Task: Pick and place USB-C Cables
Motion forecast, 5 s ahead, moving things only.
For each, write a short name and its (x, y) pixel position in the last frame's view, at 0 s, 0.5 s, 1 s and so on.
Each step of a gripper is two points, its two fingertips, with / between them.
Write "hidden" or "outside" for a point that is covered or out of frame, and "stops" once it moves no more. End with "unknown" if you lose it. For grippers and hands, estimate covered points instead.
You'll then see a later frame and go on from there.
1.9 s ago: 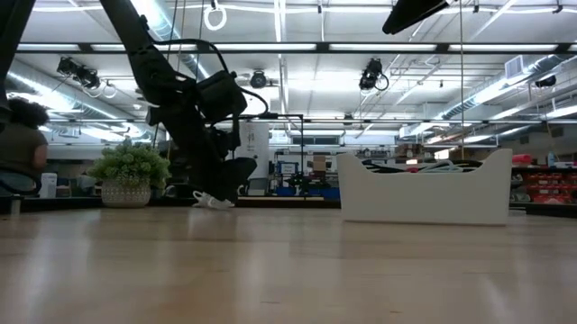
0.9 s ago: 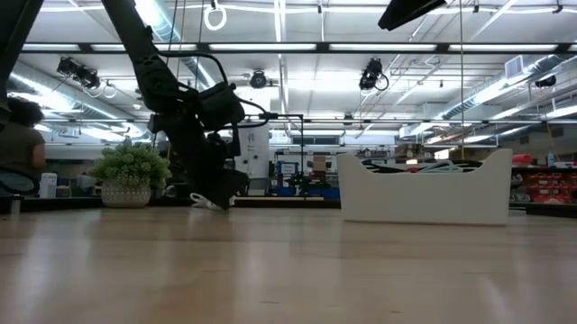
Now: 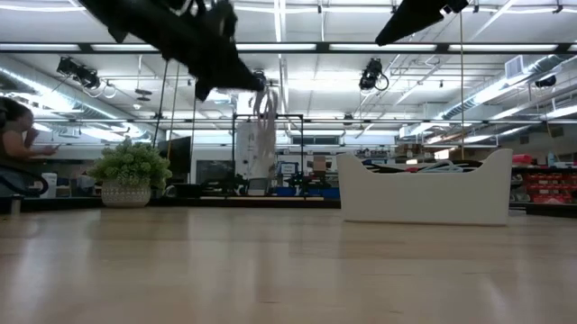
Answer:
white bundled USB-C cable: (264, 129) (302, 53) (329, 24) (337, 22) (334, 26) (352, 38) (382, 94) (400, 150) (406, 172) stops
robot's left gripper: (262, 88)/(262, 88) outside outside outside outside outside (273, 31)/(277, 16) (259, 27)/(262, 12) outside outside (203, 53)/(199, 40)
robot's right gripper: (379, 44)/(384, 42) (349, 26)/(356, 25) (337, 24)/(344, 21) (331, 21)/(339, 20) (326, 17)/(329, 18) (339, 21)/(340, 21) (388, 95)/(388, 95) (400, 151)/(403, 151) (398, 186)/(401, 185) (392, 146)/(399, 146) (384, 119)/(384, 120)

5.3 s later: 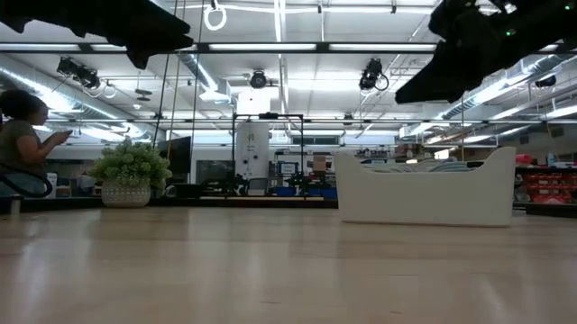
robot's left gripper: (192, 42)/(190, 30) (167, 50)/(163, 38) (152, 50)/(147, 36) (136, 33)/(120, 14) (145, 68)/(132, 53) (128, 74)/(107, 57) (154, 97)/(149, 91) (157, 82)/(151, 79) stops
robot's right gripper: (394, 99)/(394, 102) (418, 61)/(416, 68) (438, 41)/(433, 49) (453, 28)/(446, 37) (456, 29)/(447, 37) (462, 23)/(452, 32) (446, 44)/(440, 50) (443, 46)/(438, 53) (443, 46)/(438, 53) (448, 84)/(443, 88) (454, 100)/(449, 103)

